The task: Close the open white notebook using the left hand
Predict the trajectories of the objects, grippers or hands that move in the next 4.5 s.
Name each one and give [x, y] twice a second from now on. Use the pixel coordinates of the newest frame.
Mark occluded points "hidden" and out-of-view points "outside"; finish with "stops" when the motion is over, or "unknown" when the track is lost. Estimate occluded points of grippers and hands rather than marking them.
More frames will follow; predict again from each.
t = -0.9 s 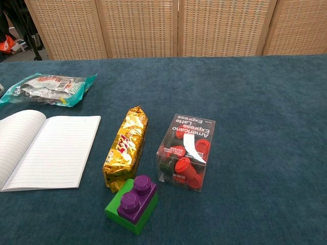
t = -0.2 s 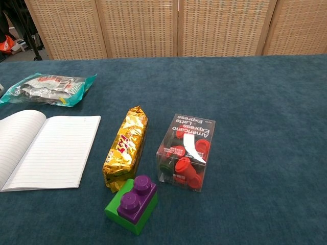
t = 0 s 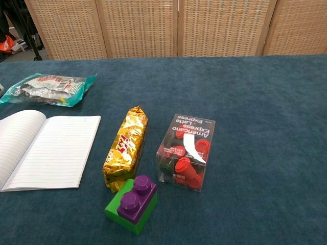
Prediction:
white lined notebook: [39, 151] [39, 151] [39, 151] [39, 151] [39, 151] [39, 151] [39, 150] [40, 146] [43, 135] [45, 128]

